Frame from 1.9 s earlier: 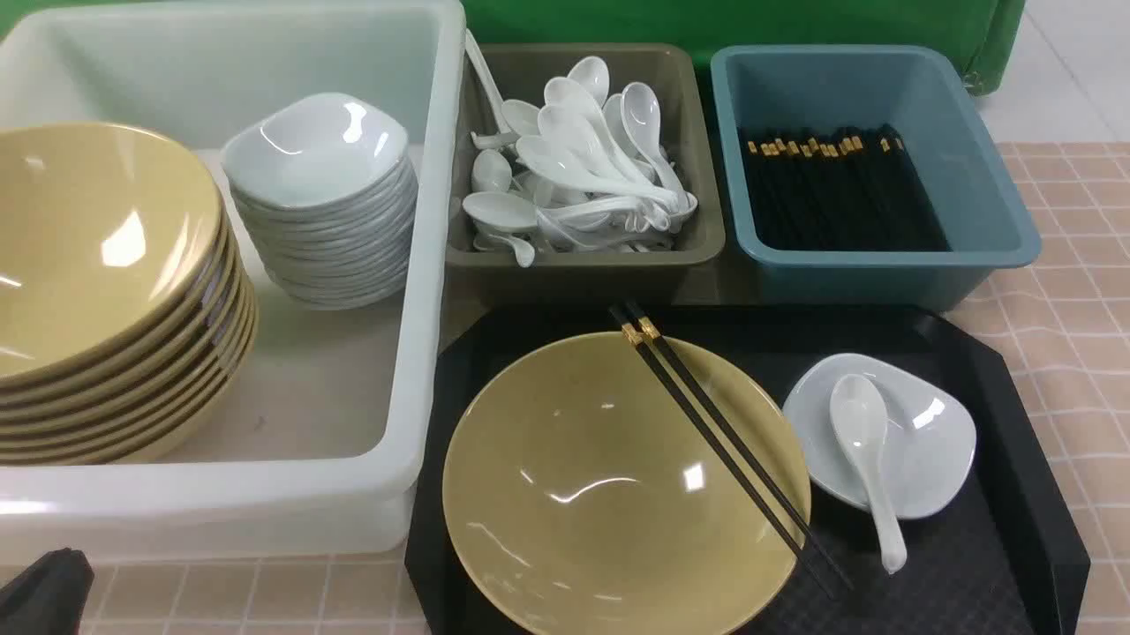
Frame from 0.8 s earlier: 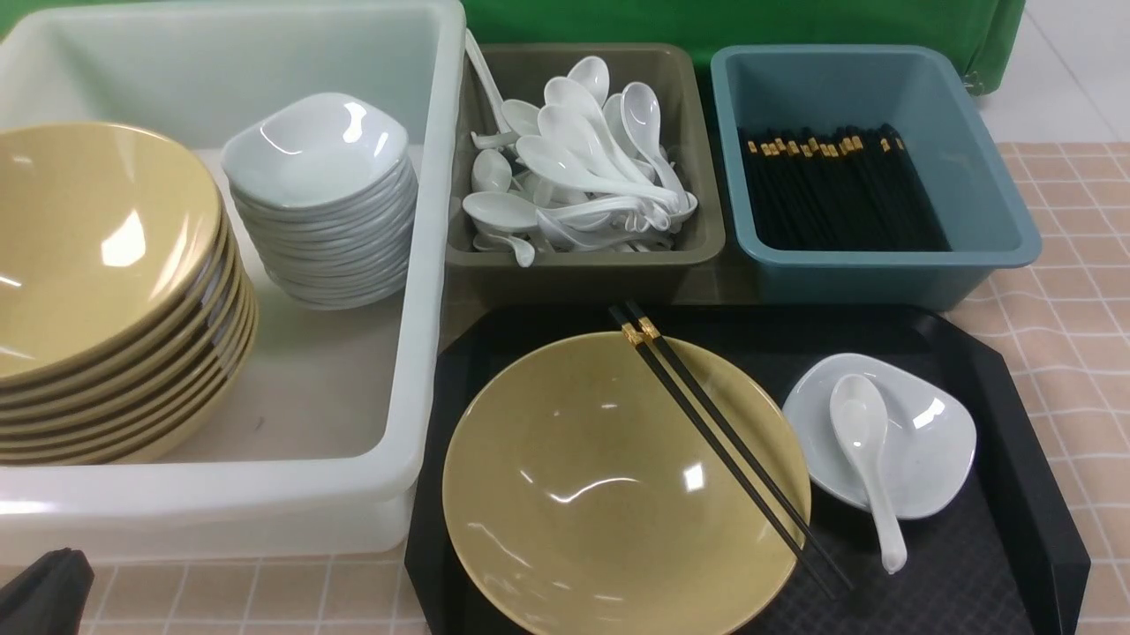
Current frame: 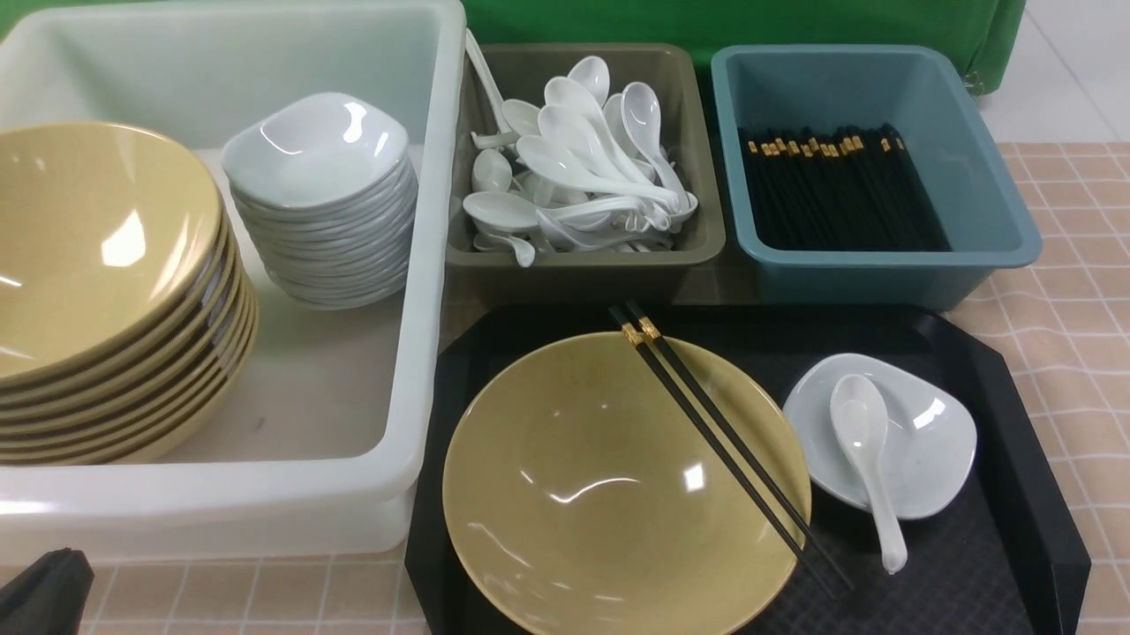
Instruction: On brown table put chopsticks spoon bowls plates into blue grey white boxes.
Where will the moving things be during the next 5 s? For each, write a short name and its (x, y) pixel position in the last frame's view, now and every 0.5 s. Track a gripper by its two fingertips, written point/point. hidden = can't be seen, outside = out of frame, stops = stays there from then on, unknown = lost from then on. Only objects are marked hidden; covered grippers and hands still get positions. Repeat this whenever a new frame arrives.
pair of black chopsticks: (731, 450) (731, 450) (731, 450) (731, 450) (731, 450) (731, 450) (730, 454) (756, 375) (844, 99) (858, 196) (858, 196)
robot's left gripper: (77, 570)/(77, 570) (94, 513)/(94, 513) (72, 486)/(72, 486) (81, 357)/(81, 357) (414, 364)/(414, 365) (456, 381)/(456, 381) (428, 377)/(428, 377) (448, 342)/(449, 342) (587, 11)/(588, 11) (585, 47)/(585, 47) (500, 127)/(500, 127)
robot's right gripper: outside outside outside outside (937, 418)/(944, 412) (727, 417)/(775, 368) (663, 454)/(707, 404) (685, 391)/(700, 375) (794, 15)/(816, 7) (833, 108)/(889, 108) (829, 237)/(895, 214)

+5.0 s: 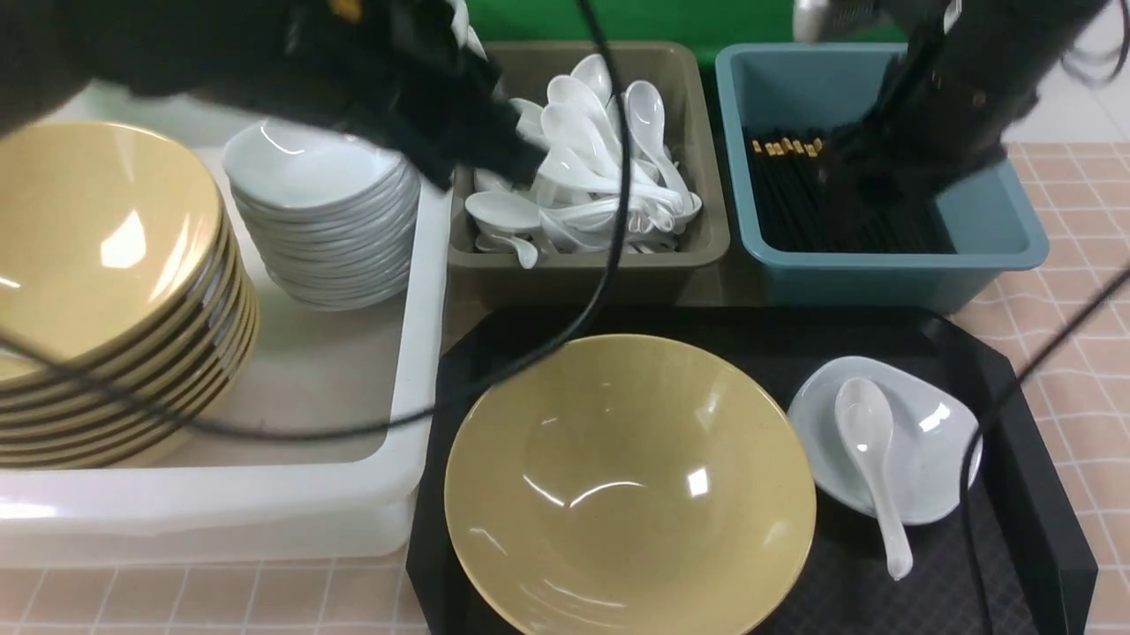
white soup spoon: (869, 459) (869, 459) (866, 472) (861, 401) (764, 120) (589, 92) (595, 162) stops
large tan bowl: (627, 485) (627, 485) (627, 485) (627, 485) (627, 485) (627, 485) (627, 485) (627, 485) (644, 439) (224, 245) (64, 203)
small white dish: (881, 436) (881, 436) (859, 446) stops
robot's left gripper: (500, 127)/(500, 127) (472, 252)/(472, 253) (474, 248)/(474, 248) (474, 245)/(474, 245) (280, 149)/(280, 149) (374, 164)/(376, 165) (543, 269)/(594, 309) (545, 370)/(590, 411) (563, 323)/(564, 324) outside outside
robot's right gripper: (829, 237)/(895, 214) (837, 453)/(899, 432) (825, 486)/(884, 467) (838, 468)/(875, 454) (723, 70)/(762, 56) (564, 48)/(630, 26) (720, 45)/(773, 19) (833, 199)/(861, 177) (796, 139)/(807, 128) (678, 77)/(682, 72) (676, 81)/(679, 76)

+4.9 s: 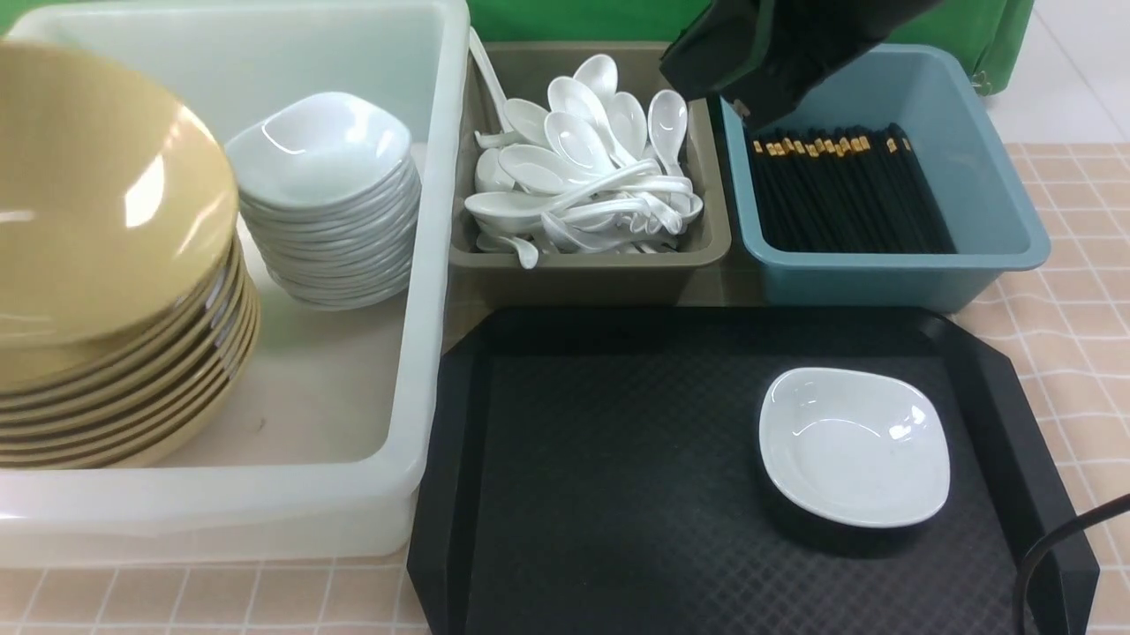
large tan bowl: (67, 194) (49, 238) stops
small white dish: (855, 448) (855, 448) (855, 448) (853, 448) (831, 422) (622, 223) (335, 51) (310, 110) (311, 148) stops
robot's left gripper: outside outside (247, 96)/(334, 98) (723, 353)/(792, 382) (775, 399)/(805, 413) (626, 60)/(627, 60) outside (247, 101)/(274, 104) outside (64, 158)/(64, 158) (14, 447)/(14, 447)
robot's right gripper: (676, 81)/(679, 76) (678, 85)/(681, 80) (822, 155)/(827, 150) (1112, 308)/(1120, 302) outside (959, 229)/(966, 222) (564, 220)/(568, 212) (596, 241)/(601, 230) (637, 221)/(644, 207) (859, 194)/(871, 175) (1093, 202)/(1110, 177)

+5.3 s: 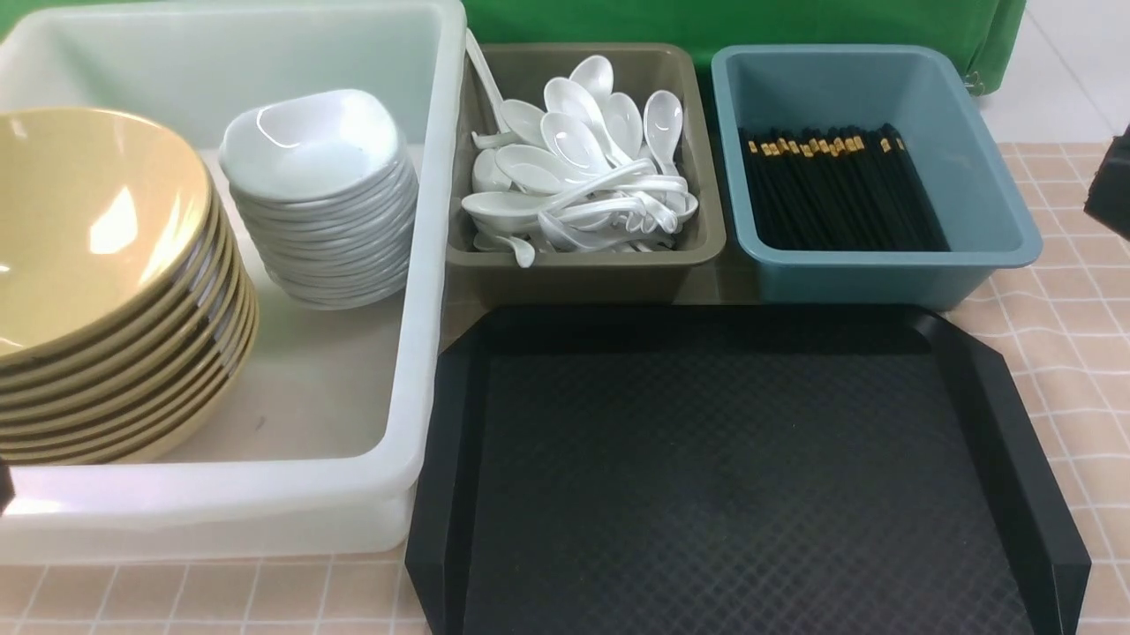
robot's left gripper: outside (6, 501)/(6, 502) (8, 506)/(8, 506) (8, 508)/(8, 508) (8, 508)/(8, 508) (8, 508)/(8, 508) (39, 469)/(40, 469) (36, 551)/(36, 551) (55, 568)/(55, 568) stops
robot's right gripper: (1104, 173)/(1122, 147) (1101, 176)/(1122, 146) outside outside outside stops

